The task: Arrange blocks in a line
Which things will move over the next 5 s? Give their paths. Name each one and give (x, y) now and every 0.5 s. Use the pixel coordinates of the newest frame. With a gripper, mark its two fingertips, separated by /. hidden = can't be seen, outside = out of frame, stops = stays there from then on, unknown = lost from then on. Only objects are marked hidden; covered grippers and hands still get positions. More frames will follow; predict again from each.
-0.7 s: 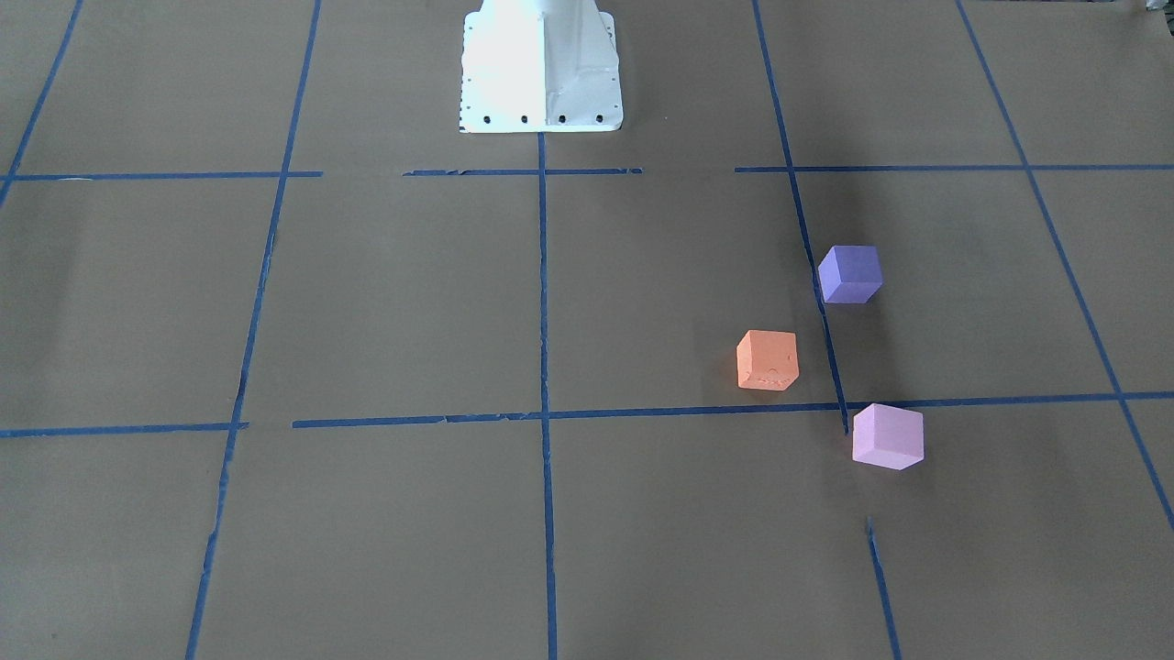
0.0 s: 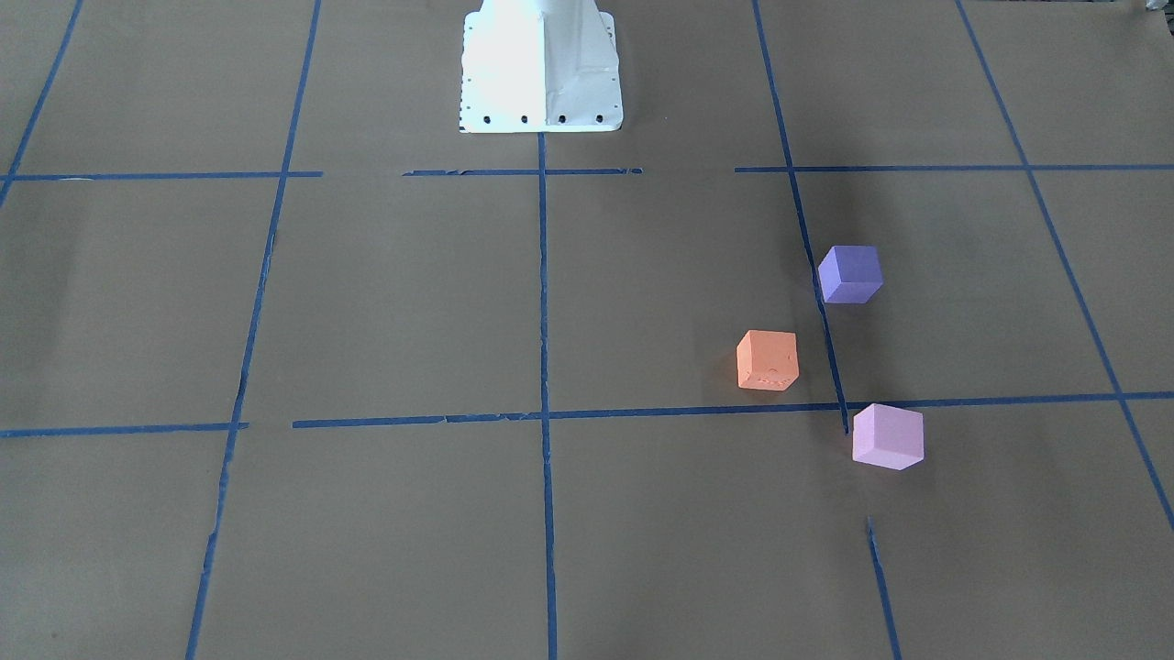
orange cube: (767, 359) (767, 359) (767, 359) (767, 359) (767, 359) (767, 359) (767, 359) (768, 360) (769, 361) (784, 356) (873, 320)
robot's left gripper: outside (1142, 322)/(1066, 311) (942, 335)/(870, 326) (846, 338)/(779, 335) (806, 345)/(743, 347) (793, 344)/(731, 346) (792, 352)/(731, 354) (796, 364)/(735, 365) (785, 367)/(741, 367) (827, 348)/(786, 347) (935, 301)/(886, 300)

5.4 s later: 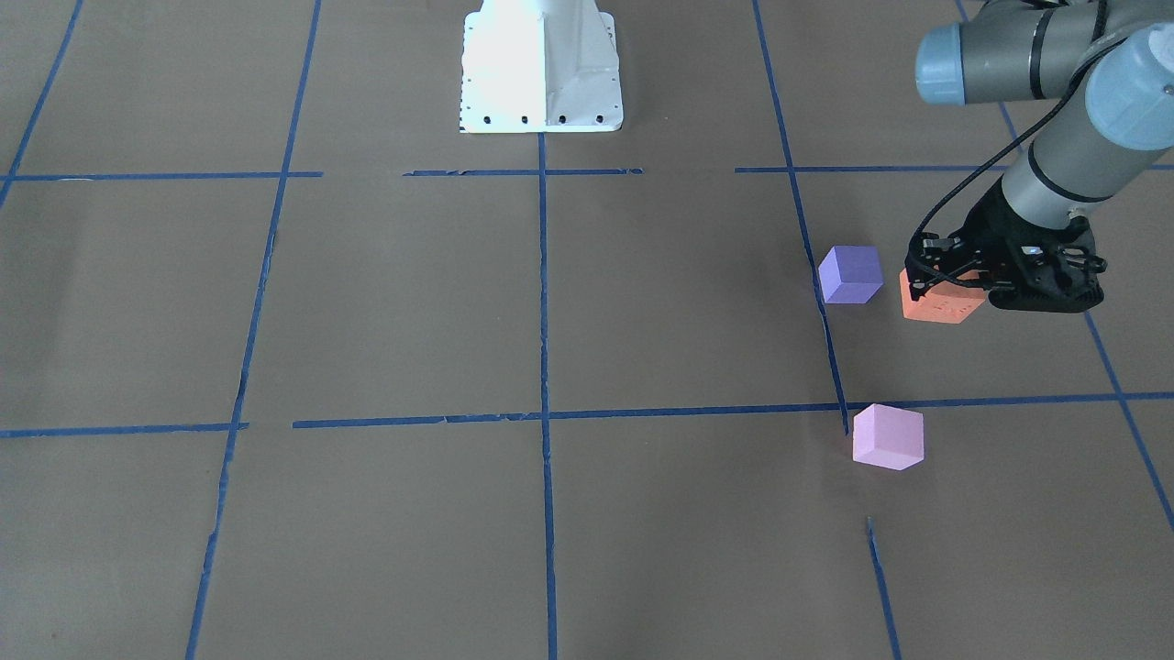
orange cube: (939, 293) (911, 321) (885, 345) (879, 346) (873, 348) stops
robot's left gripper: (959, 297)/(914, 294) (939, 334)/(899, 332) (892, 351)/(855, 350) (882, 354)/(845, 353) (889, 355)/(844, 353) (905, 356)/(844, 353) (1002, 338)/(930, 335) outside/(1163, 267) outside outside outside

